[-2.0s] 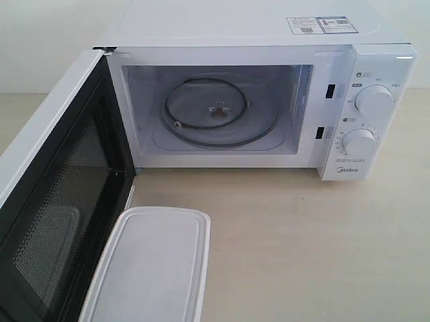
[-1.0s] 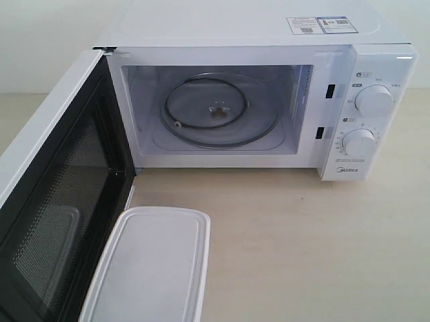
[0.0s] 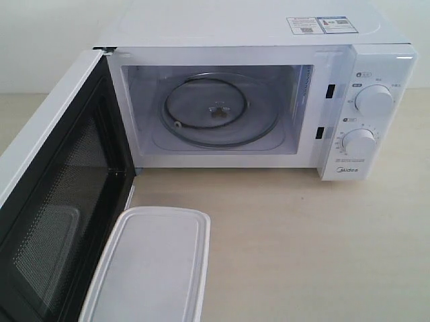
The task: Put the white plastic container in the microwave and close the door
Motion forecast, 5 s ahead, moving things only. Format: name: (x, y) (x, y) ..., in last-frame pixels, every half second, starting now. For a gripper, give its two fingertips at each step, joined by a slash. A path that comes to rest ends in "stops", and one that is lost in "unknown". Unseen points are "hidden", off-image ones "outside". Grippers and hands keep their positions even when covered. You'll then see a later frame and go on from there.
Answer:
robot's right gripper: outside outside (300, 163)/(300, 163) (247, 224)/(247, 224) (217, 254)/(240, 263) (190, 249)/(218, 257) (186, 259)/(215, 267) (188, 259)/(210, 265) (185, 260)/(207, 267) (181, 270)/(203, 278) (186, 269)/(196, 273)

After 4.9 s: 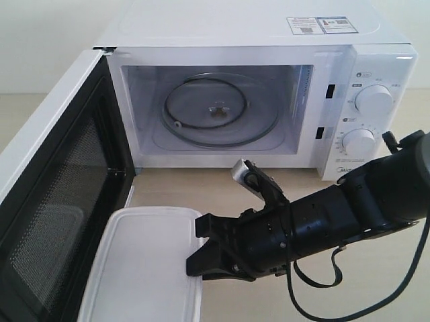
white plastic container: (146, 276) (158, 245) (169, 214) (218, 203) (230, 227) (236, 225) (239, 224) (260, 213) (225, 189) (208, 176) (213, 170)
robot's right gripper: (186, 269)/(196, 273) (191, 245)/(197, 247) (217, 200)/(223, 202) (274, 200)/(280, 204) (292, 229)/(298, 232) (296, 227)/(302, 230) (298, 225)/(303, 228) (313, 217)/(318, 221) (293, 187)/(298, 193) (253, 199)/(257, 205) (241, 186)/(244, 192)

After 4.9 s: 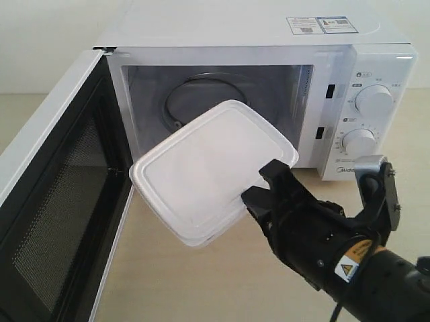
white plastic container: (214, 172) (212, 158) (215, 130) (221, 127) (220, 118) (219, 108) (216, 101) (218, 111) stops
robot's right gripper: (247, 193)/(250, 199) (236, 176)/(239, 182) (236, 145)/(238, 151) (240, 142)/(243, 148) (224, 148)/(227, 154) (233, 116)/(235, 122) (228, 110)/(230, 116) (222, 100)/(229, 127) (214, 118)/(230, 141) (199, 152)/(205, 150) (207, 136)/(207, 136)

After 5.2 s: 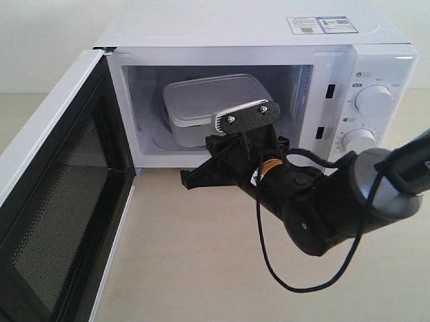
white plastic container: (218, 111) (217, 107) (212, 103) stops
robot's right gripper: (208, 142)/(208, 142) (191, 130)/(191, 130) (191, 121)/(191, 121) (189, 129)/(189, 129) (189, 151)/(189, 151) (246, 189)/(247, 189) (296, 245)/(296, 245) (304, 266)/(304, 266) (294, 265)/(294, 265) (290, 271)/(290, 271) (288, 272)/(288, 272)

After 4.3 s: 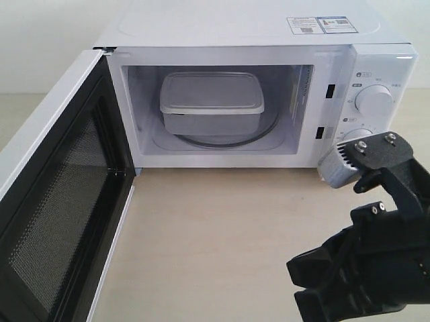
white microwave door: (58, 204) (58, 204) (58, 204) (62, 206) (80, 212) (96, 216) (109, 218) (142, 216) (168, 209) (190, 197) (216, 169)
robot's left gripper: outside outside outside outside (29, 216)/(32, 217) (42, 191)/(44, 192) (68, 188)/(70, 189) (110, 190)/(112, 191) (139, 187)/(141, 189) (157, 151)/(159, 152) (193, 125)/(196, 126)
robot's right gripper: (290, 270)/(290, 270) (289, 272)/(289, 272) (288, 272)/(288, 272) (287, 265)/(287, 265) (287, 242)/(287, 242) (356, 121)/(356, 121) outside outside outside stops

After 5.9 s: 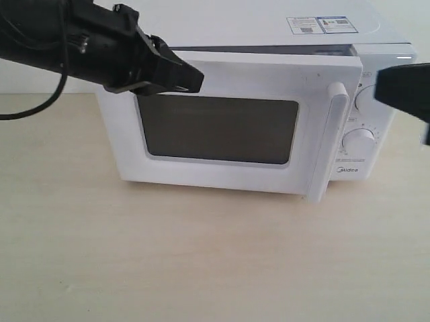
white microwave door: (225, 125) (225, 128) (225, 127) (224, 124) (223, 119) stops
robot's left gripper: (206, 83)/(208, 84) (175, 37)/(177, 38) (174, 62)/(176, 63) (153, 36)/(155, 36) (154, 43)/(156, 44) (154, 44)/(156, 45) (144, 39)/(146, 40) (71, 76)/(70, 79) outside outside outside
robot's right gripper: (374, 85)/(375, 85) (286, 101)/(286, 101) (284, 86)/(284, 86) (277, 85)/(278, 85) (276, 80)/(276, 80) (274, 75)/(274, 75) (276, 65)/(277, 65) (311, 19)/(312, 19) (349, 22)/(349, 22) stops

